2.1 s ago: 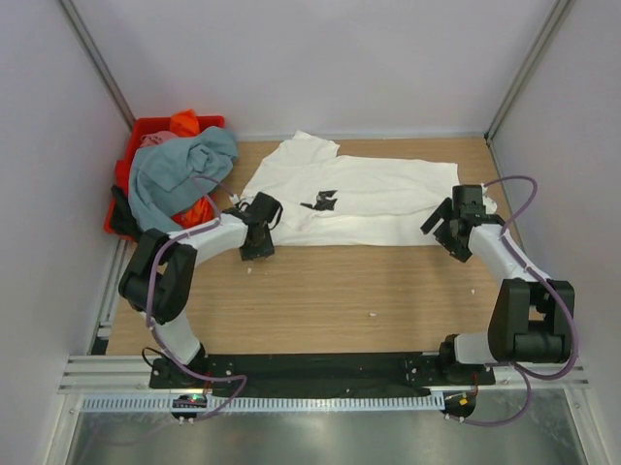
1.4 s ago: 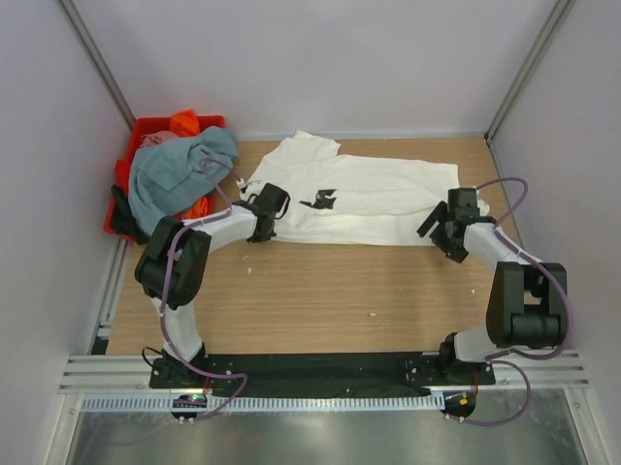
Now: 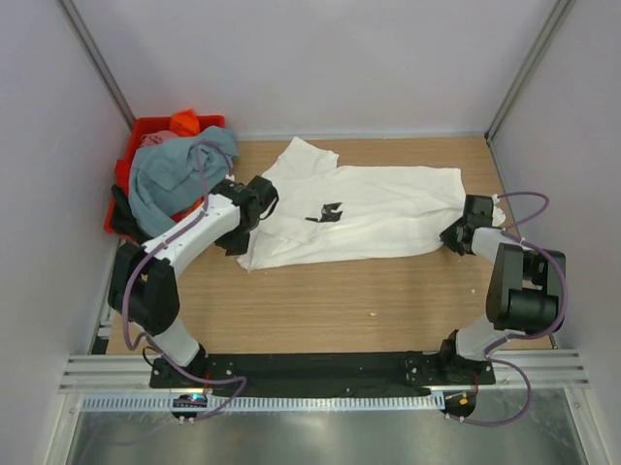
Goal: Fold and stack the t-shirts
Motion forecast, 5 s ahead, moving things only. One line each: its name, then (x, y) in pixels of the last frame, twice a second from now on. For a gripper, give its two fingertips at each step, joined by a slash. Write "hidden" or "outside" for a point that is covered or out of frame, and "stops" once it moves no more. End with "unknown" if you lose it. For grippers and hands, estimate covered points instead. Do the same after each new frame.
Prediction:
white t-shirt: (351, 207) (355, 211) (355, 211) (355, 211) (355, 210) (356, 209) (355, 207) (357, 208) (361, 210) (361, 215) (360, 230)
robot's left gripper: (204, 248)/(227, 253) (240, 254)/(262, 254) (250, 259)/(268, 259) (258, 257)/(265, 257) (256, 250)/(263, 250) (254, 248)/(254, 248) (241, 242)/(249, 241) (221, 232)/(246, 226) (253, 241)/(274, 236) (257, 248)/(276, 243) (246, 274)/(269, 268)
robot's right gripper: (445, 242)/(445, 242) (447, 243)/(465, 263) (437, 231)/(459, 250) (405, 233)/(427, 248) (402, 234)/(423, 248) (406, 230)/(427, 244) (407, 231)/(427, 244) (409, 233)/(429, 247) (381, 228)/(401, 239) (376, 233)/(395, 243) (374, 261)/(395, 271)

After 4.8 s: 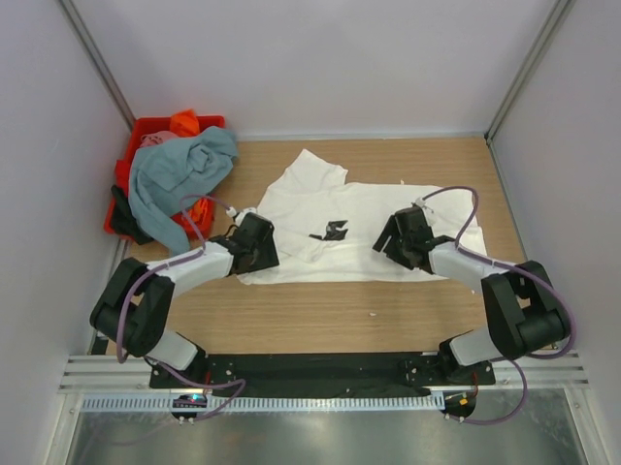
white t-shirt: (360, 227) (361, 236) stops
robot's left gripper: (253, 266)/(273, 261) (236, 245)/(266, 240) (215, 248)/(249, 246) (213, 247)/(247, 244) (213, 247)/(247, 245) (213, 248)/(247, 245) (218, 252)/(251, 250) (246, 266)/(270, 261) (252, 280)/(256, 279) (250, 283)/(252, 282) (250, 283)/(252, 282)
robot's right gripper: (375, 248)/(395, 259) (341, 251)/(366, 257) (315, 260)/(339, 263) (308, 259)/(331, 263) (302, 266)/(317, 268) (304, 244)/(304, 244) (326, 231)/(328, 231) (321, 226)/(343, 232) (297, 215)/(319, 218) (290, 234)/(311, 237) (292, 244)/(313, 247)

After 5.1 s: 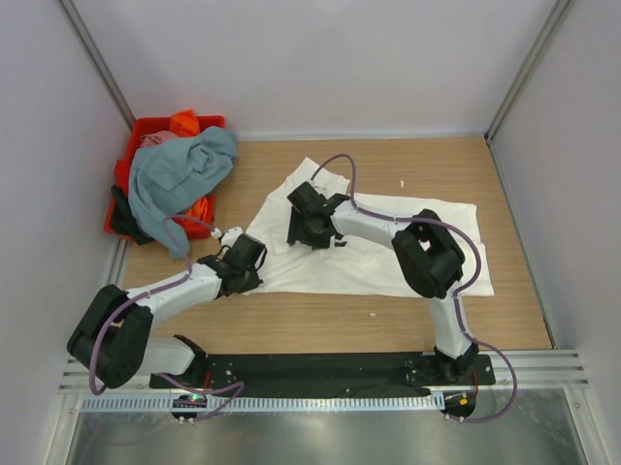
robot's left gripper: (250, 283)/(252, 282) (251, 283)/(252, 282) (251, 286)/(251, 286) (234, 292)/(256, 284) (254, 272)/(270, 268) (252, 281)/(269, 276) (264, 185)/(296, 177) (279, 168)/(303, 161) (292, 171)/(312, 165) (307, 173)/(308, 173) (292, 162)/(292, 162)
robot's right gripper: (292, 244)/(312, 248) (297, 240)/(297, 240) (302, 207)/(312, 211) (323, 200)/(344, 205) (395, 246)/(417, 258) (407, 252)/(427, 268) (417, 205)/(440, 219) (416, 204)/(440, 218) (415, 207)/(439, 221) (414, 209)/(438, 223) (443, 189)/(464, 207)

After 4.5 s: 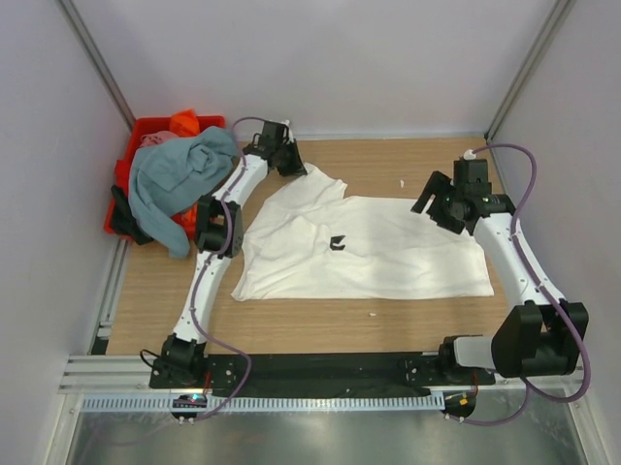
white t-shirt: (358, 242) (358, 243) (358, 244) (358, 245) (359, 239) (362, 240) (365, 247) (367, 253) stops
robot's left gripper: (307, 173)/(307, 173) (291, 159)/(291, 159) (290, 170)/(290, 170) (288, 176)/(288, 176) (286, 178)/(286, 178) (279, 180)/(279, 180) (283, 217)/(284, 217) (283, 254)/(283, 254) (275, 277)/(284, 280) (272, 258)/(294, 261) (272, 269)/(288, 270)
robot's right gripper: (414, 209)/(438, 223) (445, 187)/(466, 204) (455, 188)/(475, 202) (457, 204)/(472, 214) (462, 200)/(463, 200) (468, 187)/(468, 187) (468, 198)/(469, 198) (469, 206)/(469, 207) (465, 218)/(482, 230) (463, 193)/(487, 211) (424, 221)/(433, 228)

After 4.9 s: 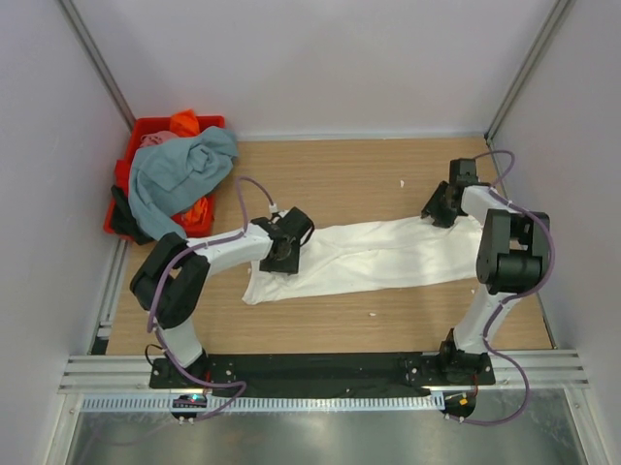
white t-shirt: (369, 258) (349, 260) (330, 262) (312, 264) (314, 258) (317, 251) (319, 245) stops
robot's left gripper: (272, 270)/(289, 271) (289, 222)/(303, 220) (297, 159)/(322, 151) (256, 160)/(289, 154) (242, 262)/(274, 259) (234, 269)/(266, 267) (247, 273)/(279, 272) (261, 302)/(290, 302) (256, 298)/(285, 297) (251, 303)/(280, 301) (250, 307)/(278, 305)
robot's right gripper: (424, 217)/(434, 224) (403, 232)/(414, 240) (325, 238)/(352, 247) (336, 187)/(360, 194) (324, 188)/(335, 191) (332, 169)/(346, 175) (346, 164)/(376, 171) (358, 293)/(377, 295) (353, 327)/(367, 328) (336, 319)/(341, 318) (316, 328)/(349, 317)

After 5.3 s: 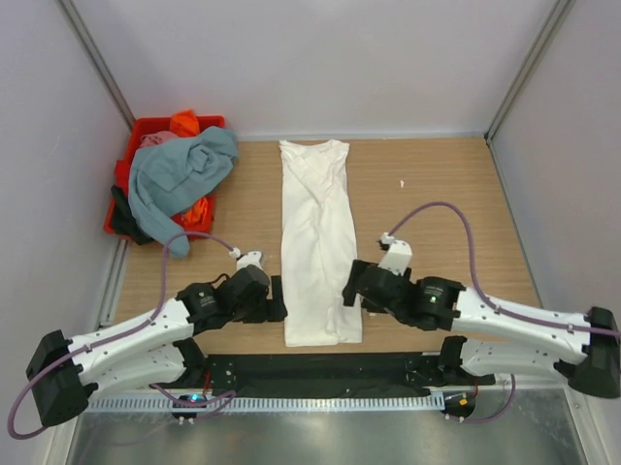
white t-shirt: (319, 245) (319, 245) (319, 246) (320, 244) (319, 228) (319, 208) stops
robot's left gripper: (257, 312)/(286, 311) (273, 333)/(302, 333) (285, 332)/(285, 332) (288, 330)/(288, 330) (289, 277)/(289, 277) (281, 222)/(281, 222) (286, 205)/(288, 205) (266, 192)/(290, 187) (270, 254)/(293, 249) (275, 262)/(293, 257) (295, 276)/(295, 276)
robot's right gripper: (343, 294)/(375, 297) (352, 325)/(375, 330) (357, 330)/(357, 330) (367, 327)/(367, 327) (357, 270)/(357, 270) (356, 220)/(356, 220) (347, 204)/(350, 204) (353, 180)/(377, 186) (353, 251)/(373, 258) (348, 254)/(356, 258) (358, 274)/(359, 274)

